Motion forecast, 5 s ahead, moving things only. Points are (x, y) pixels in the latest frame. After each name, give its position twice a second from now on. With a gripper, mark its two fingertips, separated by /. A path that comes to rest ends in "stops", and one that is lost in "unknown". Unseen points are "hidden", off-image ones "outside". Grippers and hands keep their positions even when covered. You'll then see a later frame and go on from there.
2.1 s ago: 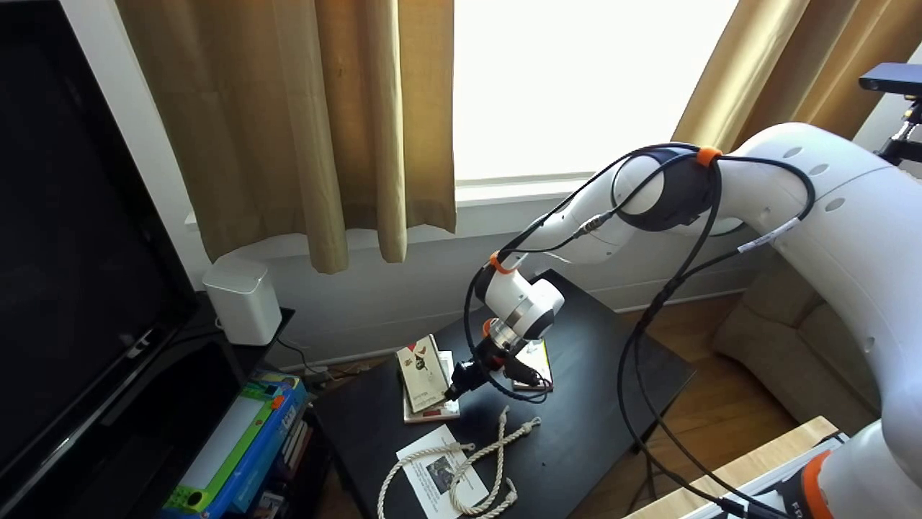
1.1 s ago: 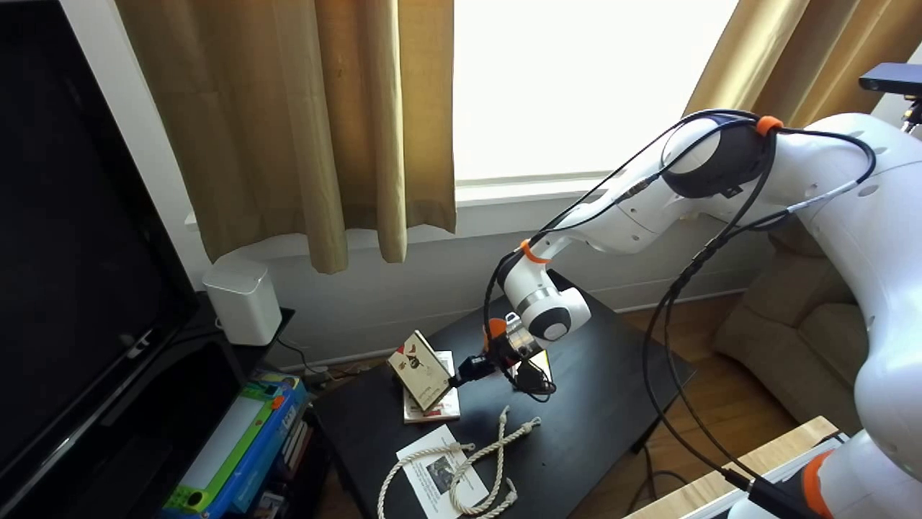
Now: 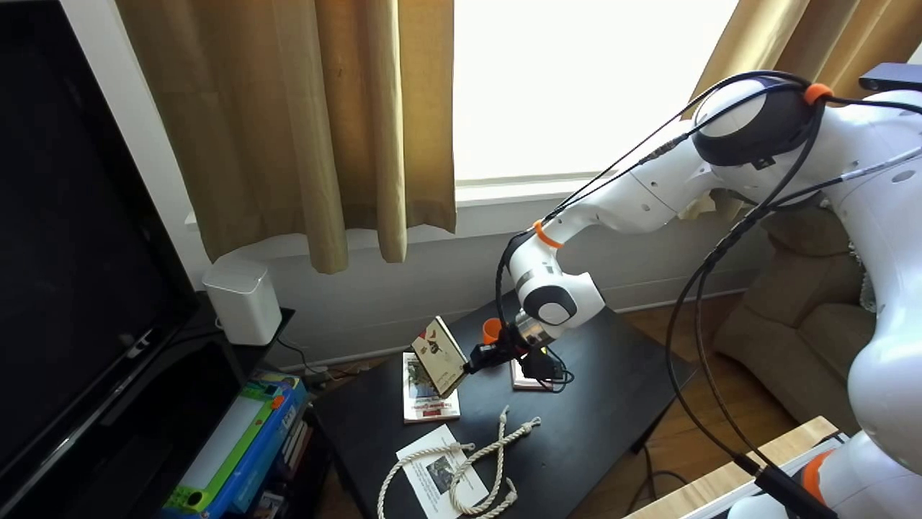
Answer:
cream paperback book: (441, 356) (441, 351) (453, 342) (467, 332) (471, 330) (486, 310) (496, 306) (509, 311) (518, 314) (514, 312) (508, 310)
gripper: (471, 371)/(467, 371) (471, 368)/(467, 368) (480, 361)/(476, 362) (500, 357)/(497, 357) (503, 355)/(500, 355) (515, 338)/(514, 337) (524, 334)/(523, 332) (539, 341)/(538, 338) (544, 341)/(544, 338) (539, 338)/(540, 335) (533, 334)/(534, 329)

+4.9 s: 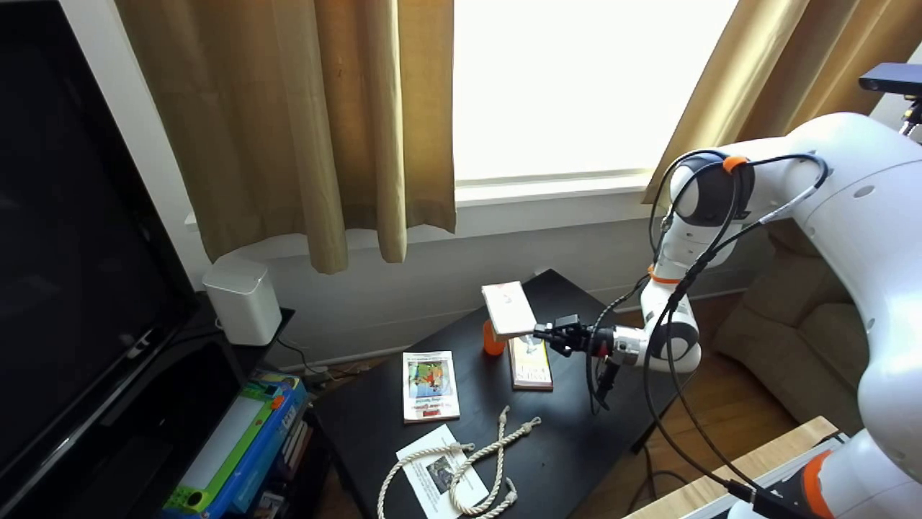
cream paperback book: (509, 310) (506, 310) (509, 316) (506, 317) (502, 319) (499, 321) stops
gripper: (534, 335)/(535, 331) (532, 333)/(533, 329) (534, 337)/(534, 333) (533, 340)/(533, 335) (527, 339)/(527, 335) (525, 340)/(525, 336) (523, 343)/(523, 338) (522, 346)/(522, 340) (524, 354)/(522, 336) (527, 358)/(525, 331) (534, 358)/(526, 330)

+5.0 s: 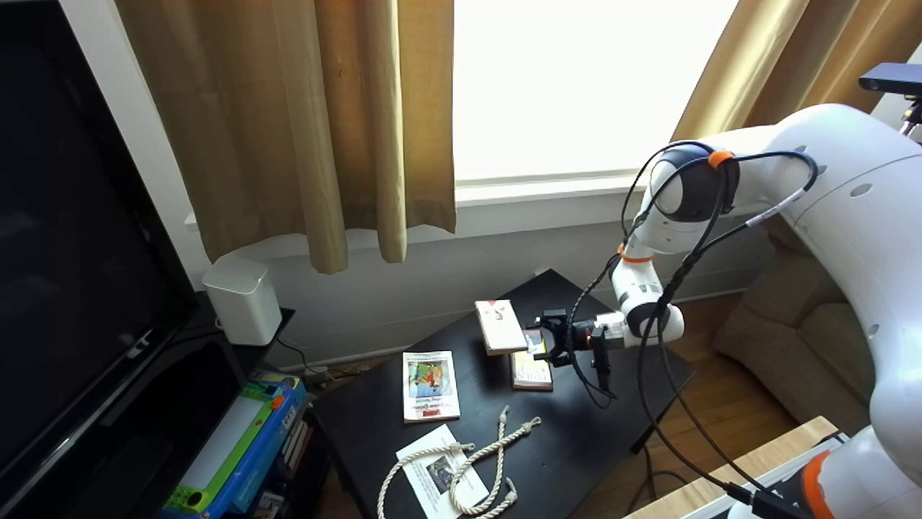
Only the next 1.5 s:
gripper: (534, 358)/(526, 330) (553, 360)/(534, 334) (564, 344)/(536, 327) (574, 329)/(540, 320)

